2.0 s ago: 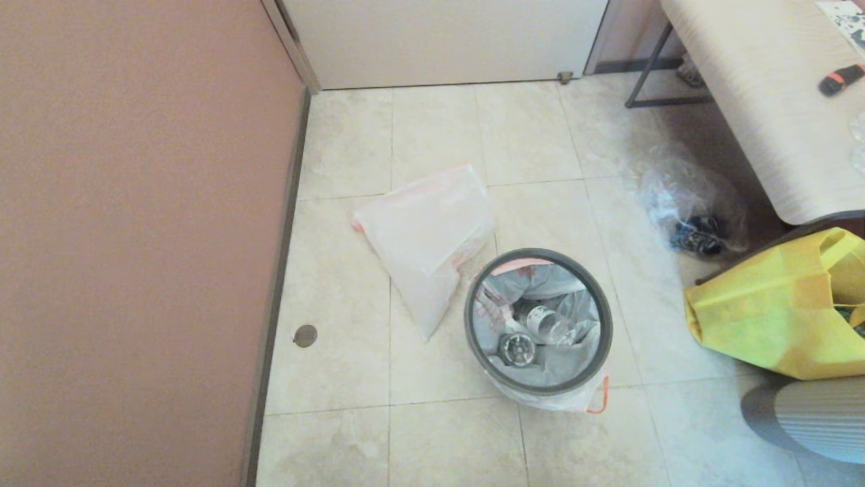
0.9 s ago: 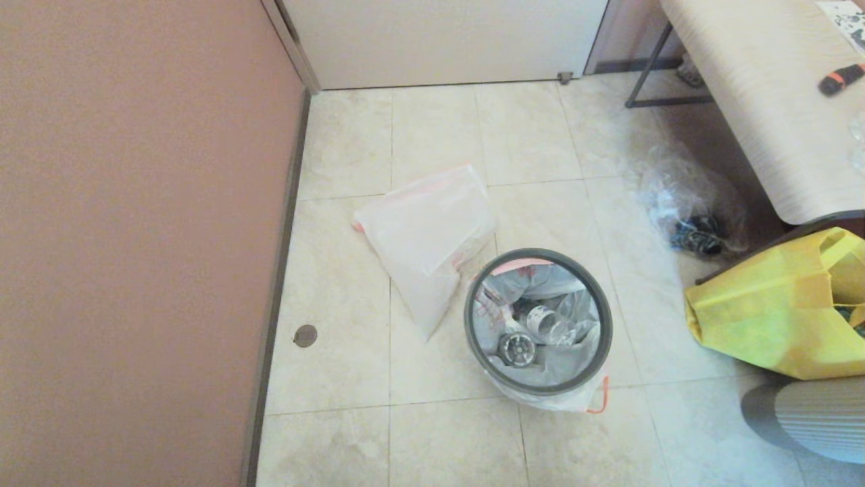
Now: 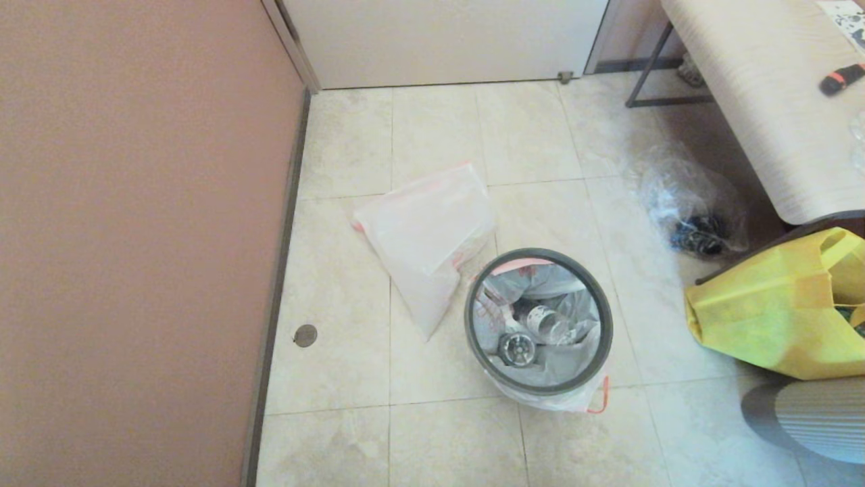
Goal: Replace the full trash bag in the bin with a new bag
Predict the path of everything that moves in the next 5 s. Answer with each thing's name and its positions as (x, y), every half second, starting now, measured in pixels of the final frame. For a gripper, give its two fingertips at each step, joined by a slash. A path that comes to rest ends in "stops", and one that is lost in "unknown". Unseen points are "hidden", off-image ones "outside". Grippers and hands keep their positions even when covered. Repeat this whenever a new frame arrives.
gray bin rim ring: (538, 321) (538, 321) (538, 321) (538, 321) (538, 321) (538, 321) (538, 319) (575, 339) (655, 381) (744, 428) (733, 435)
robot's right gripper: outside (838, 275)/(840, 275) (712, 307)/(714, 307) (635, 318)/(636, 318) (605, 332)/(637, 338) (611, 332)/(613, 333) (613, 324)/(615, 324) (656, 340)/(658, 340) (784, 413)/(787, 414) outside (833, 449)/(836, 450)

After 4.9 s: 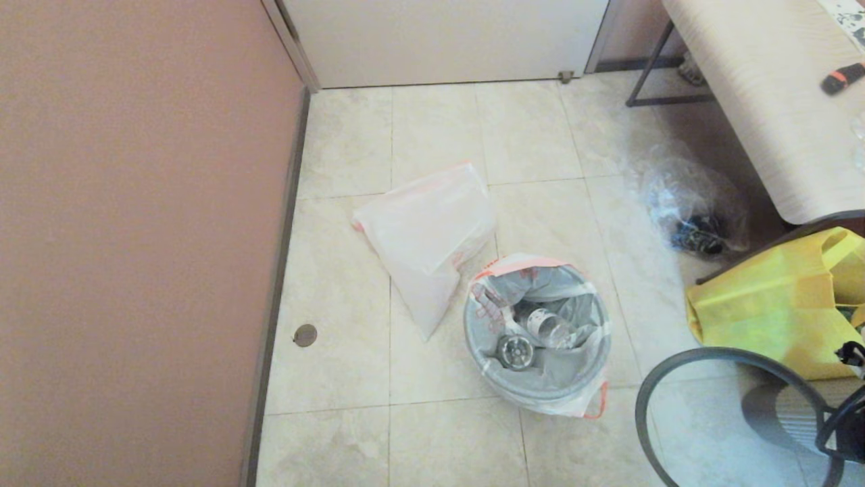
gray bin rim ring: (738, 436) (701, 433) (658, 430) (654, 439) stops
robot's right gripper: (841, 451)/(844, 452) (782, 438)/(784, 438) (748, 434)/(774, 436) (748, 441)/(799, 445) (710, 440)/(712, 440) (666, 413)/(667, 413) (625, 383)/(637, 386) (605, 378)/(642, 390) (601, 388)/(649, 403) (597, 392)/(649, 406) (603, 380)/(657, 389)

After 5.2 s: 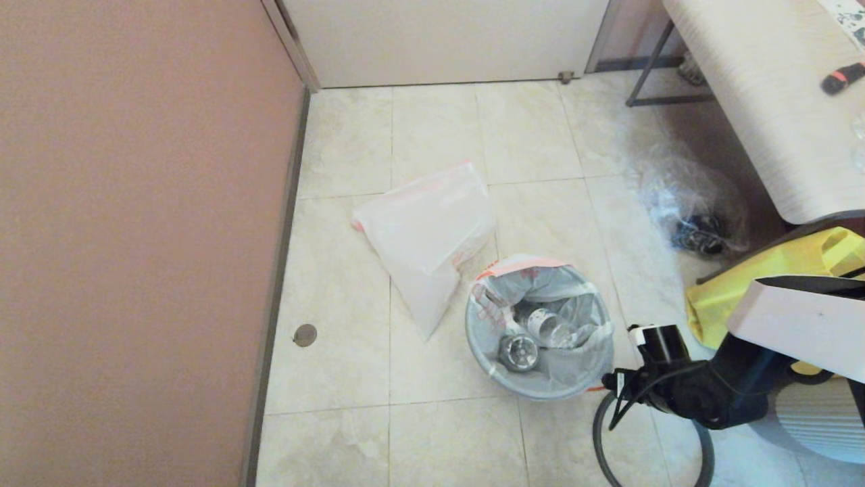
full white trash bag: (541, 327) (551, 335) (553, 335) (556, 329) (560, 322) (557, 316) (549, 312) (580, 254) (626, 177) (671, 99) (660, 136)
black trash bin: (539, 326) (549, 335) (551, 335) (556, 332) (562, 328) stops
robot's right gripper: (610, 382)/(664, 389) (631, 400)/(668, 403) (635, 396)/(636, 396) (642, 365)/(643, 365) (620, 320)/(621, 320) (581, 315)/(582, 315) (574, 291)/(575, 291) (641, 150)/(643, 150) outside outside outside

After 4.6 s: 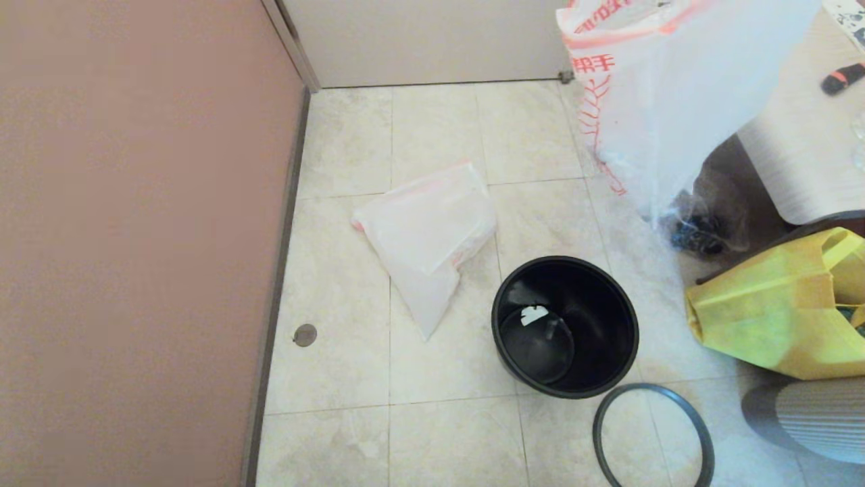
full white trash bag: (680, 84) (655, 148) (637, 173) (620, 195) (603, 216) (575, 193) stops
robot's right gripper: outside (779, 10)/(781, 9) (726, 186)/(728, 186) (721, 211)/(764, 202) (699, 205)/(769, 191) (676, 232)/(735, 227) (820, 288)/(823, 287) outside outside outside outside

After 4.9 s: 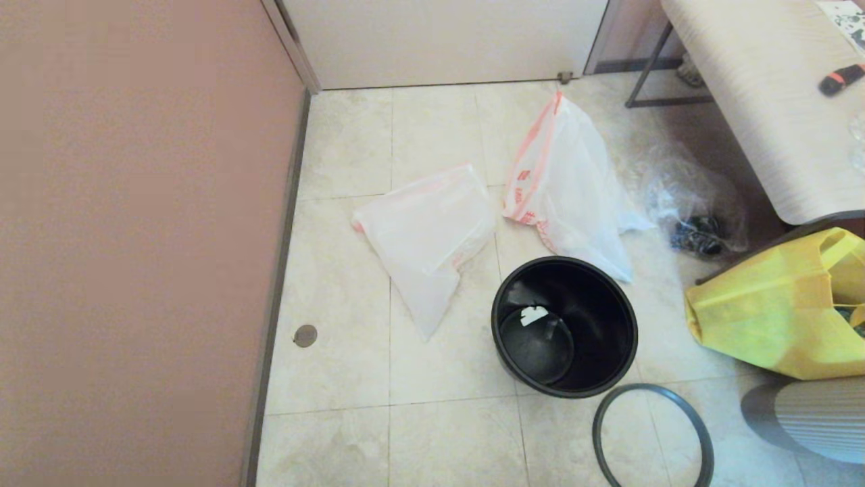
robot's left gripper: outside outside outside outside outside outside outside outside outside (297, 91)/(298, 91) (391, 197)/(392, 198)

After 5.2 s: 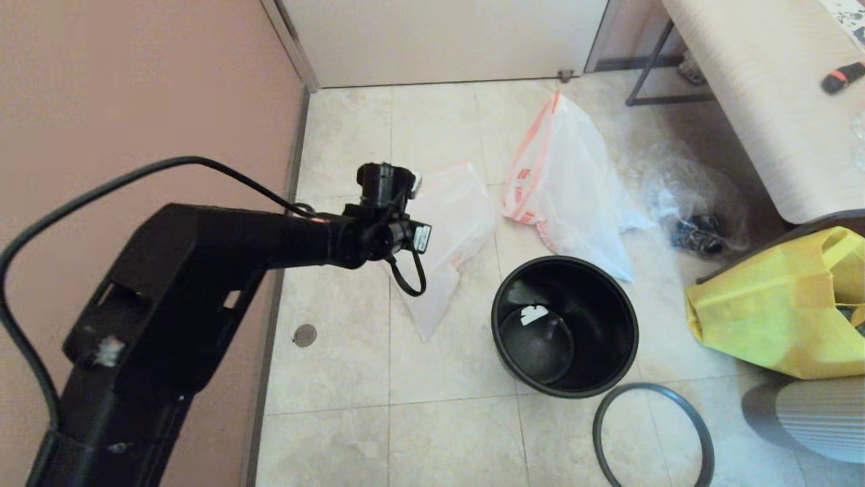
empty white trash bag: (426, 241) (426, 241) (426, 241) (425, 242) (424, 246) (425, 272) (423, 295) (420, 304) stops
robot's left gripper: (409, 226)/(410, 226) (420, 258)/(437, 265) (419, 261)/(450, 276) (406, 265)/(437, 282) (421, 276)/(422, 276) (417, 303)/(418, 303) (416, 320)/(417, 320) (412, 326)/(414, 326) (411, 323)/(438, 329) (409, 335)/(446, 348) (407, 302)/(445, 316)

